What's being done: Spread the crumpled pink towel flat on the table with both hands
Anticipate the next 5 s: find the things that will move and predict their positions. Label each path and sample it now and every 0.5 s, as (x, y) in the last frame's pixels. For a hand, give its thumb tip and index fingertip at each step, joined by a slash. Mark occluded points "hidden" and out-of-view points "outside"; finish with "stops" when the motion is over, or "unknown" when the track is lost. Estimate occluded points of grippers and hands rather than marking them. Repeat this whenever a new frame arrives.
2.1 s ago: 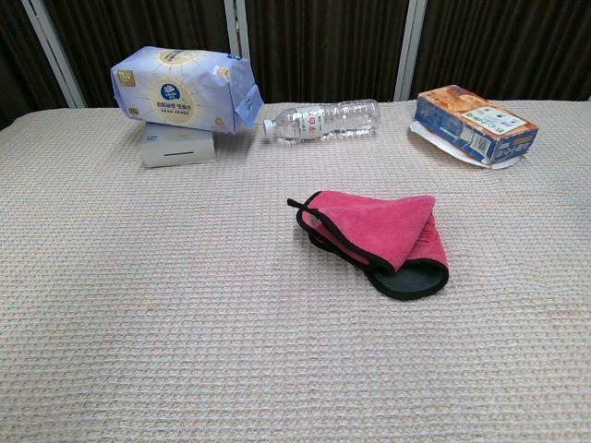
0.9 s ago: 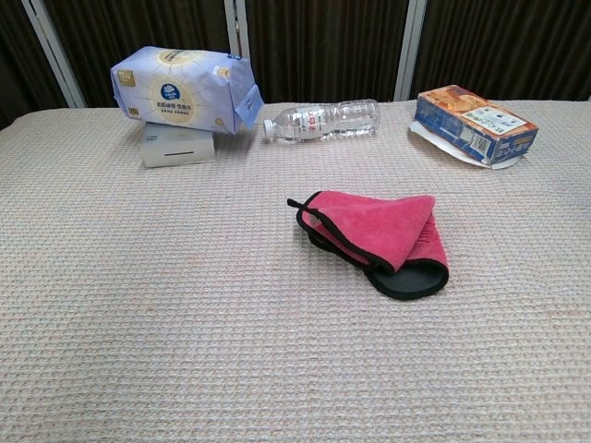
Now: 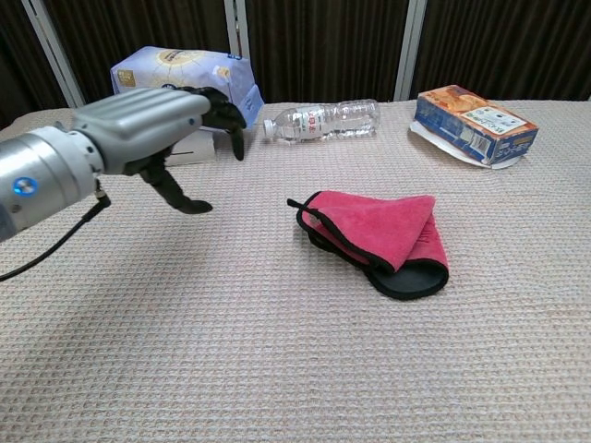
pink towel with black trim: (379, 238) (379, 238) (379, 238) (378, 238) (378, 231) (377, 203) (386, 138) (424, 69) (366, 79) (385, 122) (423, 117)
left robot hand: (211, 208)/(240, 159) (295, 223)/(316, 188) (313, 228)/(325, 200) (326, 228)/(333, 213) (321, 199)/(328, 185) (331, 108)/(338, 93) outside outside outside outside outside

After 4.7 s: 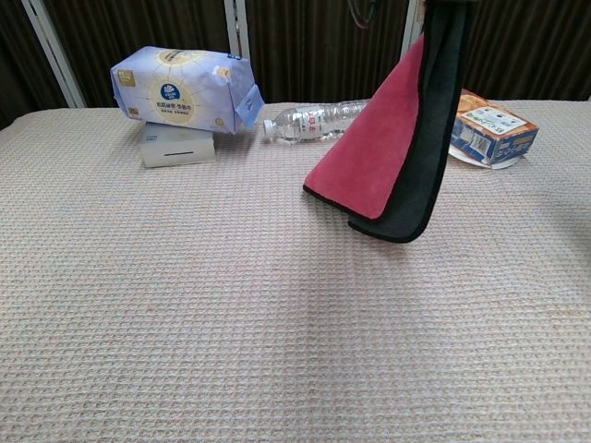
pink towel with black trim: (406, 134) (434, 106) (435, 103) (435, 100) (431, 101) (428, 103) (429, 104) (429, 103) (424, 103) (402, 100) (363, 86)
right robot hand: outside (572, 197)/(568, 127) (535, 186)/(532, 139) (501, 179)/(501, 155) (495, 180)/(498, 164) (484, 181)/(491, 165) (480, 176)/(488, 159) (484, 172)/(492, 157) (489, 162)/(497, 149) (490, 119)/(499, 108) (475, 65)/(486, 53)

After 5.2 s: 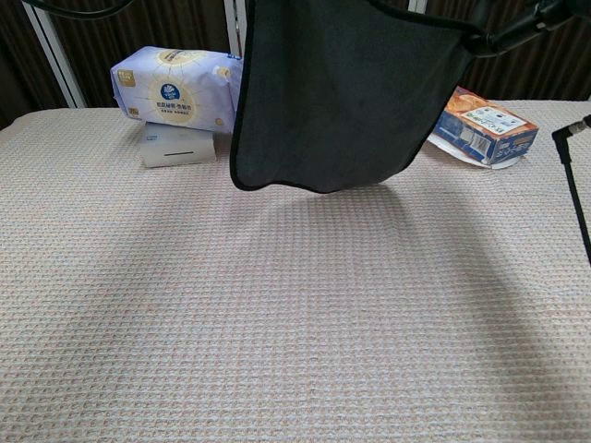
pink towel with black trim: (344, 81) (337, 69) (339, 64) (341, 74) (355, 112) (351, 156) (348, 190) (343, 226) (341, 253) (338, 272) (336, 284)
left robot hand: outside outside outside outside (257, 24)/(251, 14) (232, 82)/(225, 72) (210, 140)/(202, 131) (192, 192)/(185, 182) (201, 240)/(194, 230) (202, 277)/(203, 258) (181, 310)/(215, 248)
right robot hand: (464, 42)/(476, 30) (449, 9)/(460, 0) (443, 1)/(453, 0) outside (469, 60)/(479, 50) (485, 141)/(492, 131) (496, 198)/(503, 189) (496, 256)/(505, 248) (488, 301)/(497, 292) (478, 338)/(483, 312) (480, 358)/(462, 262)

